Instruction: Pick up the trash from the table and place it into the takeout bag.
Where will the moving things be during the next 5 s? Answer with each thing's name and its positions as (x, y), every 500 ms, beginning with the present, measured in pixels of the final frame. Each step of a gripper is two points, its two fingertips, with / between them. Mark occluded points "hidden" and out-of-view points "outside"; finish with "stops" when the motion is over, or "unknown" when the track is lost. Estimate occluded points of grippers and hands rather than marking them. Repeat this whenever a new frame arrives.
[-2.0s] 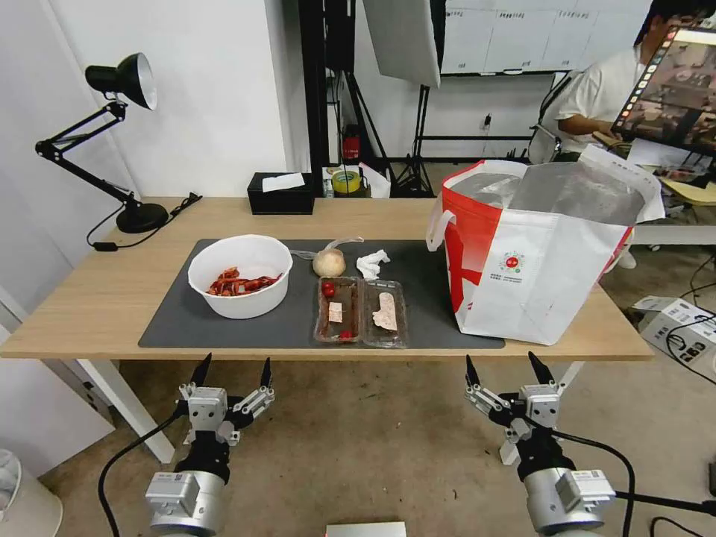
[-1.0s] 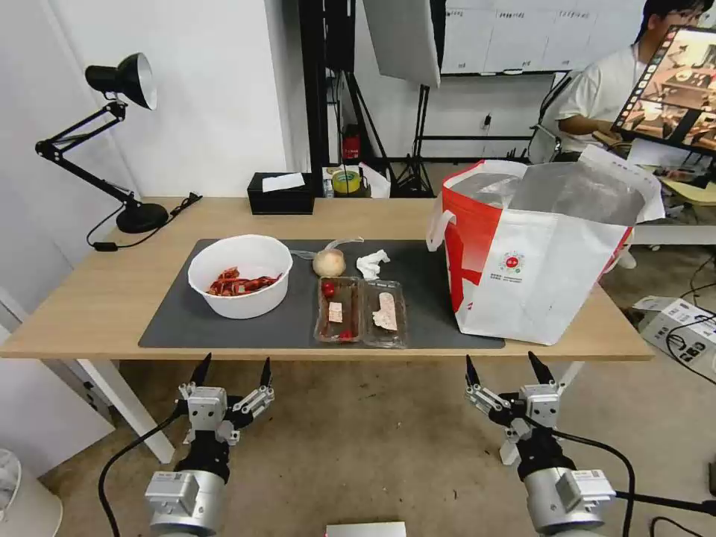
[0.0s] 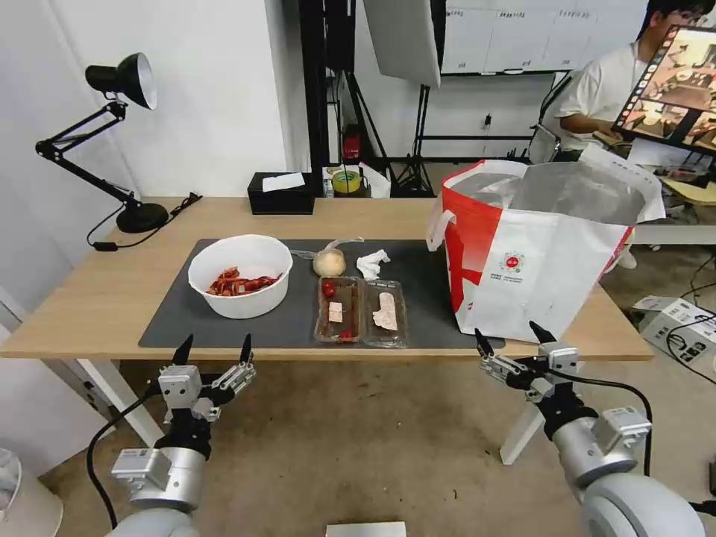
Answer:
robot's left gripper: (190, 339)/(250, 336) (191, 341)/(251, 338) (242, 350)/(266, 313) (307, 349)/(327, 315) (301, 343)/(324, 313) (243, 318)/(291, 320) (227, 323)/(279, 330) (224, 332)/(275, 338) (217, 339)/(269, 343) (209, 343)/(262, 348) (206, 344)/(259, 349)
robot's right gripper: (533, 326)/(477, 332) (528, 327)/(473, 333) (527, 326)/(472, 332) (531, 329)/(476, 335) (493, 337)/(452, 330) (435, 342)/(434, 305) (400, 346)/(404, 306) (397, 351)/(397, 309) (388, 350)/(388, 308) (375, 352)/(375, 310) (369, 349)/(369, 307)

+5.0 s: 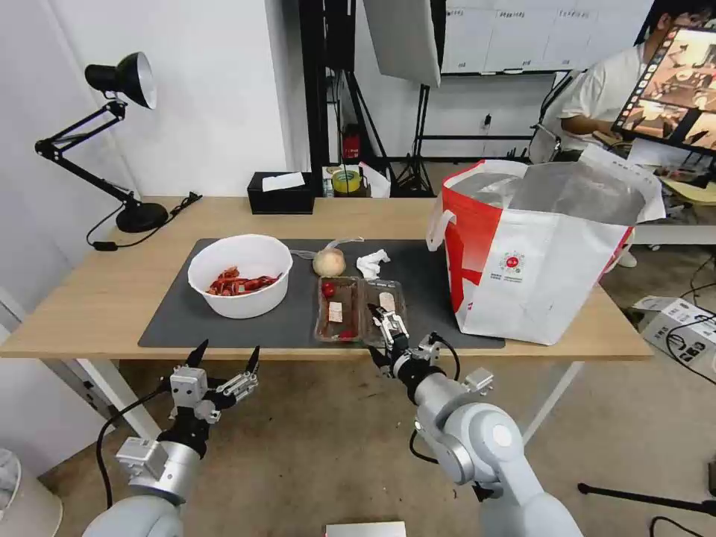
clear plastic clamshell box: (360, 312) (360, 312) (361, 311) (361, 311) (361, 311) (361, 311) (361, 310) (361, 309) (362, 307) (354, 300) (343, 303)
robot's left gripper: (206, 344)/(259, 349) (202, 349)/(255, 354) (204, 352)/(256, 357) (203, 355)/(255, 360) (202, 360)/(255, 365) (204, 363)/(256, 368) (203, 365)/(255, 370) (202, 364)/(254, 369) (201, 362)/(253, 367) (200, 361)/(253, 366) (193, 360)/(247, 365)
robot's right gripper: (369, 349)/(369, 307) (365, 346)/(363, 305) (369, 347)/(366, 306) (371, 350)/(369, 309) (373, 346)/(371, 305) (375, 350)/(374, 310) (375, 348)/(373, 308) (375, 341)/(374, 301) (381, 334)/(379, 295) (387, 310)/(383, 271) (343, 313)/(330, 274)

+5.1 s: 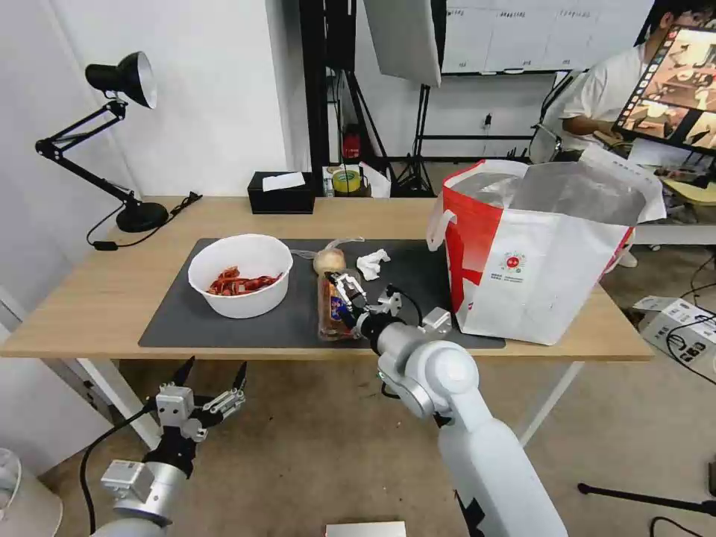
robot's left gripper: (192, 360)/(246, 364) (190, 354)/(243, 358) (189, 349)/(243, 353) (188, 351)/(242, 354) (188, 350)/(242, 354) (190, 349)/(245, 353) (192, 347)/(246, 351) (201, 340)/(254, 346) (239, 327)/(280, 324) (280, 307)/(299, 285) (295, 318)/(314, 299)
robot's right gripper: (340, 314)/(326, 275) (352, 287)/(332, 254) (352, 245)/(332, 255) (331, 267)/(330, 267) (335, 274)/(335, 274) (337, 281)/(337, 281) (336, 282)/(336, 282) (337, 283)/(337, 283) (336, 272)/(336, 272) (337, 268)/(337, 269) (329, 268)/(329, 268)

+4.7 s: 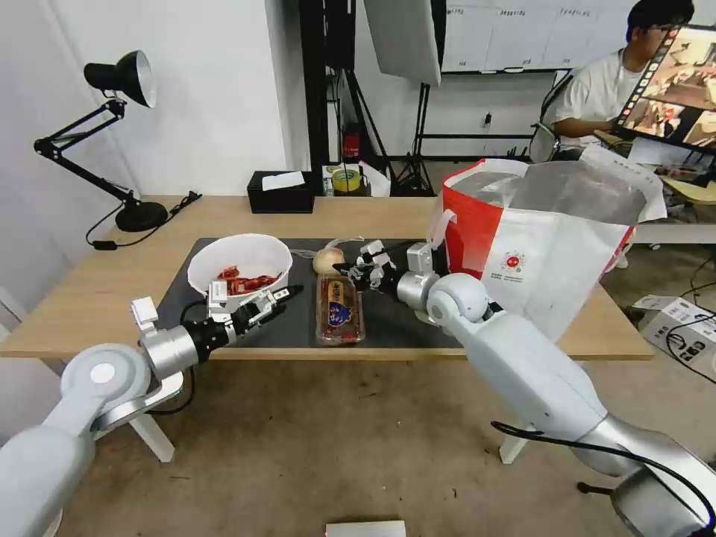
clear plastic clamshell box: (340, 310) (340, 310) (340, 310) (340, 310) (340, 310) (340, 310) (340, 310) (340, 310) (339, 309) (339, 308) (339, 282)
robot's left gripper: (284, 309)/(301, 288) (295, 317)/(316, 300) (296, 316)/(319, 301) (299, 320)/(324, 306) (304, 320)/(330, 307) (311, 322)/(338, 309) (314, 321)/(341, 309) (321, 320)/(341, 311) (330, 316)/(335, 314) (331, 312)/(331, 312) (323, 302)/(323, 302)
robot's right gripper: (335, 267)/(335, 267) (330, 272)/(329, 272) (335, 279)/(334, 279) (334, 280)/(334, 280) (335, 281)/(335, 281) (335, 280)/(335, 280) (335, 281)/(335, 281) (334, 280)/(334, 280) (338, 279)/(338, 279) (340, 266)/(340, 266) (392, 274)/(385, 278)

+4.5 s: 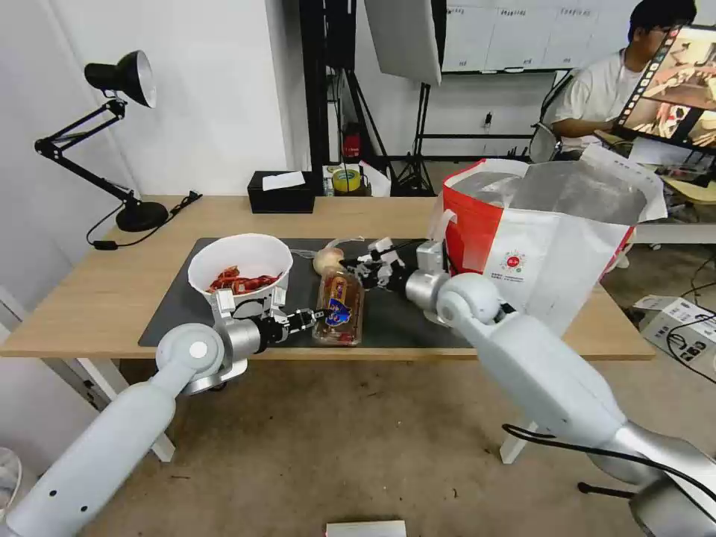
clear plastic clamshell box: (339, 308) (339, 282) (338, 257) (344, 225) (387, 173) (464, 130) (510, 140) (536, 159) hidden hidden hidden
robot's left gripper: (331, 312)/(331, 312) (323, 302)/(323, 302) (322, 274)/(322, 273) (329, 237)/(329, 237) (372, 183)/(372, 183) (453, 132)/(453, 132) (506, 137)/(506, 137) (523, 171)/(523, 171) (516, 177)/(539, 174) (462, 161)/(510, 153) (323, 213)/(362, 216)
robot's right gripper: (340, 266)/(340, 266) (392, 274)/(385, 278) (447, 307)/(416, 322) (495, 347)/(448, 365) (502, 376)/(454, 391) (495, 382)/(447, 396) (489, 386)/(442, 399) (491, 382)/(444, 394) (486, 385)/(440, 397) (484, 379)/(437, 391) (470, 369)/(425, 383)

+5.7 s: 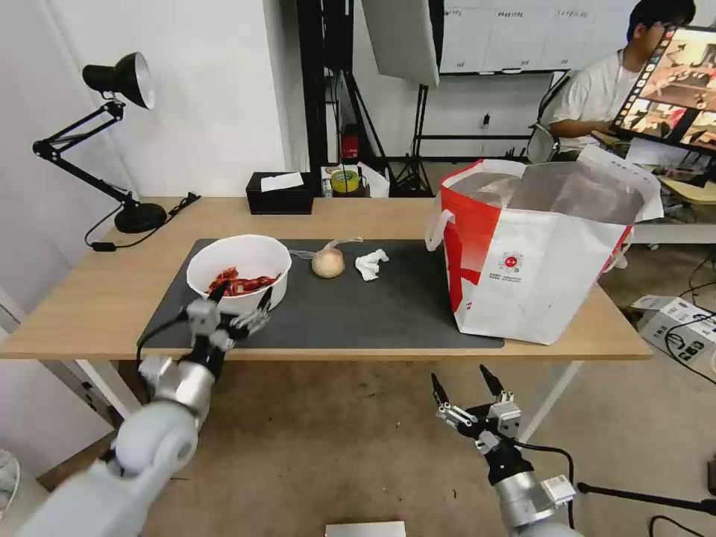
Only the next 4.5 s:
robot's left gripper: (226, 284)/(272, 289) (171, 345)/(223, 345) (153, 364)/(208, 362) (155, 366)/(210, 365) (160, 364)/(214, 364) (159, 362)/(213, 362) (159, 363)/(213, 363) (158, 366)/(212, 366) (162, 364)/(216, 364) (166, 358)/(219, 359)
robot's right gripper: (481, 369)/(434, 377) (480, 369)/(432, 378) (478, 376)/(429, 387) (473, 377)/(424, 389) (454, 346)/(406, 361) (415, 294)/(369, 314) (398, 259)/(355, 271) (395, 251)/(355, 256) (389, 255)/(351, 262) (388, 257)/(351, 262)

